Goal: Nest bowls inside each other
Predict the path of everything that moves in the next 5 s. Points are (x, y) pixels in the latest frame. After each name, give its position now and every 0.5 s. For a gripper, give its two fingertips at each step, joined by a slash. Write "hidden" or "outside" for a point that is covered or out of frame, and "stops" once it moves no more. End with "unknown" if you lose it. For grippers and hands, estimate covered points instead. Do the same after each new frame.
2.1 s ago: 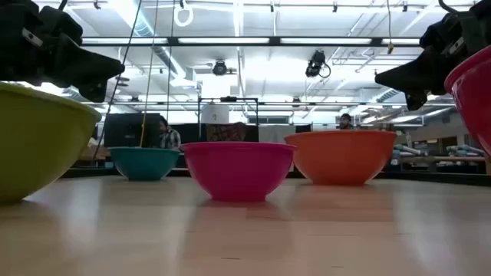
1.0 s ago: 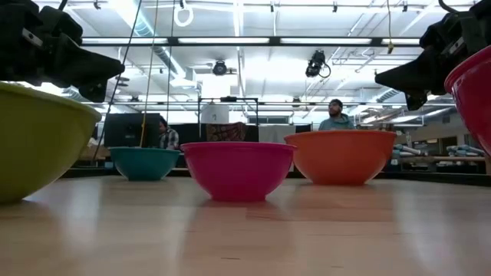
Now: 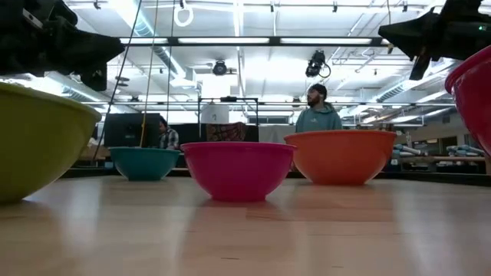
orange bowl: (341, 156) (341, 156) (341, 156) (341, 156) (341, 156) (341, 156) (388, 84) (437, 44) (476, 50) hidden hidden
large pink bowl: (483, 103) (483, 103) (483, 103) (483, 103) (483, 103) (483, 103) (483, 103) (483, 104) (480, 103) (475, 102) (474, 108)
robot's left gripper: (123, 48)/(120, 45) (126, 53)/(123, 50) (136, 79)/(134, 73) (137, 87)/(136, 82) (137, 93)/(137, 90) (140, 111)/(140, 109) (139, 111)/(140, 108) (139, 112)/(139, 109) (135, 123)/(134, 119) (134, 125)/(134, 120) (114, 116)/(111, 110)
robot's right gripper: (378, 30)/(377, 31) (367, 71)/(367, 75) (356, 69)/(363, 78) (354, 110)/(367, 114) (354, 115)/(372, 119) (369, 152)/(381, 150) (389, 102)/(390, 102) (458, 32)/(458, 34) outside outside outside/(332, 16)

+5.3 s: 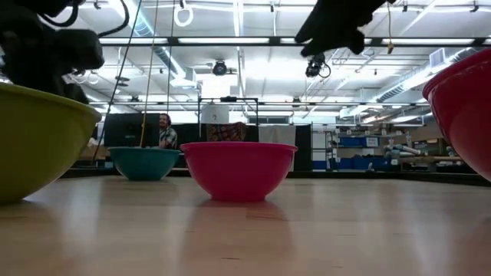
lime green bowl: (27, 140) (23, 138) (19, 135) (18, 133) (68, 126) (118, 120) (165, 111) (195, 106) (305, 65) (429, 59) hidden
small pink bowl: (239, 169) (239, 169) (239, 169) (239, 169) (239, 169) (239, 169) (239, 169) (239, 169) (247, 155) (229, 160) (219, 168)
robot's left gripper: (69, 127)/(62, 121) (45, 145)/(29, 135) (41, 116)/(21, 102) (23, 154)/(6, 150) (69, 137)/(69, 137) (135, 108)/(135, 108) (168, 99)/(168, 99) (185, 86)/(186, 85) (182, 85)/(184, 83) (175, 91)/(177, 90) (160, 108)/(163, 109)
robot's right gripper: (296, 43)/(302, 56) (285, 61)/(291, 73) (281, 69)/(288, 80) (278, 67)/(285, 79) (241, 73)/(250, 86) (227, 82)/(239, 87) (203, 51)/(215, 59) (219, 85)/(223, 86) (304, 62)/(304, 62) (458, 51)/(457, 53) outside

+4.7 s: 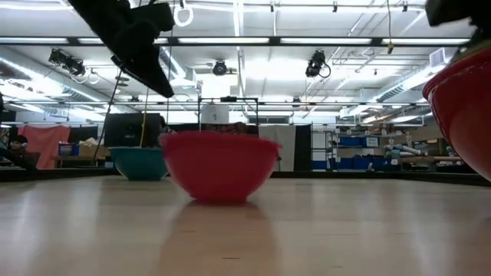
teal bowl: (144, 163) (144, 163) (144, 163) (144, 163) (173, 156) (202, 135) (215, 120) (226, 114) (336, 79) (437, 17) hidden
robot's left gripper: (169, 96)/(171, 96) (156, 117)/(159, 119) (152, 129)/(155, 132) (152, 153)/(155, 157) (166, 166)/(166, 167) (189, 144)/(188, 145) (192, 141)/(191, 141) (208, 126)/(206, 129) (231, 69)/(228, 80) (234, 67)/(230, 68) (229, 97)/(222, 85)
robot's right gripper: outside (482, 81)/(470, 91) (401, 40)/(395, 49) (394, 34)/(389, 43) (349, 31)/(353, 39) (272, 70)/(278, 78) (234, 99)/(246, 106) (238, 111)/(239, 111) (332, 80)/(333, 80) (424, 32)/(423, 33) outside

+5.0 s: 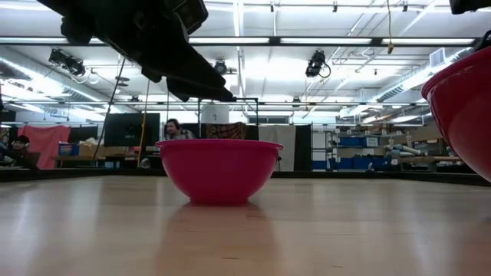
small pink bowl: (219, 169) (219, 169) (219, 169) (219, 169) (197, 162) (176, 154) (153, 157) (139, 160) (133, 144) (43, 157) (50, 173)
robot's left gripper: (229, 97)/(222, 85) (227, 102)/(221, 90) (205, 132)/(204, 129) (196, 134)/(196, 134) (196, 133)/(196, 132) (193, 134)/(192, 134) (191, 136)/(190, 135) (179, 144)/(176, 142) (177, 146)/(174, 145) (170, 149)/(166, 149) (73, 85)/(38, 49)
robot's right gripper: outside (472, 40)/(460, 55) (316, 53)/(319, 63) (262, 126)/(269, 134) (246, 146)/(254, 157) (227, 144)/(236, 156) (214, 140)/(221, 155) (167, 159)/(176, 173) (223, 136)/(223, 136) (194, 76)/(201, 85) (142, 139)/(158, 155)

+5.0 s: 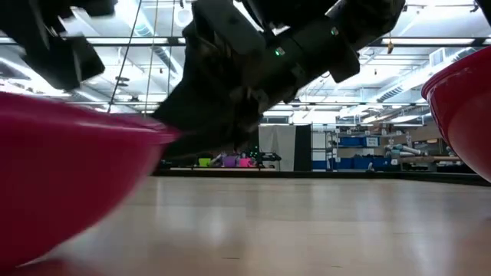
small pink bowl: (50, 173) (59, 163) (74, 159) (90, 156) (106, 154) (158, 150) (228, 144) (347, 98) (439, 38) hidden hidden
robot's left gripper: (73, 85)/(38, 49) (90, 146)/(62, 113) (80, 149)/(35, 98) (65, 184)/(17, 142) (126, 161)/(125, 160) (191, 126)/(191, 126) (205, 122)/(205, 122) (198, 67)/(198, 60) (177, 18)/(176, 8) (183, 27)/(184, 18) outside
robot's right gripper: (142, 139)/(158, 155) (160, 145)/(177, 156) (167, 154)/(184, 164) (167, 155)/(184, 165) (215, 149)/(231, 157) (209, 97)/(222, 113) (227, 131)/(229, 132) (329, 76)/(330, 75) outside outside (384, 24)/(391, 37)

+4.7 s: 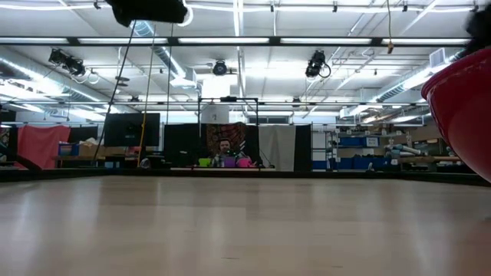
robot's left gripper: (183, 20)/(185, 13) (190, 13)/(191, 5) (152, 19)/(152, 11) (130, 66)/(126, 59) (137, 75)/(133, 68) (135, 77)/(130, 70) (126, 60)/(120, 53) (123, 66)/(115, 59) (125, 69)/(117, 62) (129, 67)/(123, 60) (130, 71)/(124, 65)
robot's right gripper: (476, 51)/(461, 68) (346, 27)/(348, 43) (295, 26)/(295, 34) (355, 25)/(353, 33) (367, 63)/(364, 70) (376, 55)/(371, 62) (378, 56)/(373, 63) (378, 54)/(373, 61) (382, 56)/(376, 63) (380, 56)/(375, 63) (383, 55)/(379, 61)

